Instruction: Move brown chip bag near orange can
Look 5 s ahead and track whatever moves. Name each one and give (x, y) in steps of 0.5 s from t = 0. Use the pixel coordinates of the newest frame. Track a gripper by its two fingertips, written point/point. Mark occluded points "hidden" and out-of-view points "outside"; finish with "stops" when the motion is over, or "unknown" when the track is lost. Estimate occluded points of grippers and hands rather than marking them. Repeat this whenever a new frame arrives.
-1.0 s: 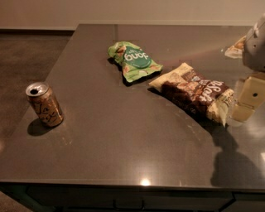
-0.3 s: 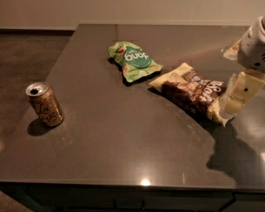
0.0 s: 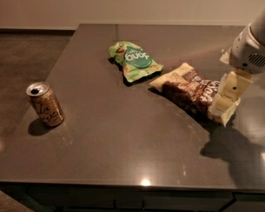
brown chip bag: (196, 94) (196, 94) (196, 94) (196, 93) (194, 92) (188, 91) (174, 91) (144, 95) (119, 99) (110, 106) (106, 113)
robot gripper: (213, 114)/(221, 60) (207, 113)/(221, 66) (201, 114)/(218, 72) (201, 115)/(213, 81) (202, 112)/(209, 93) (199, 109)/(202, 100) (187, 106)/(189, 99) (163, 108)/(165, 101) (141, 110)/(142, 103) (132, 115)/(133, 108) (129, 121)/(130, 113)

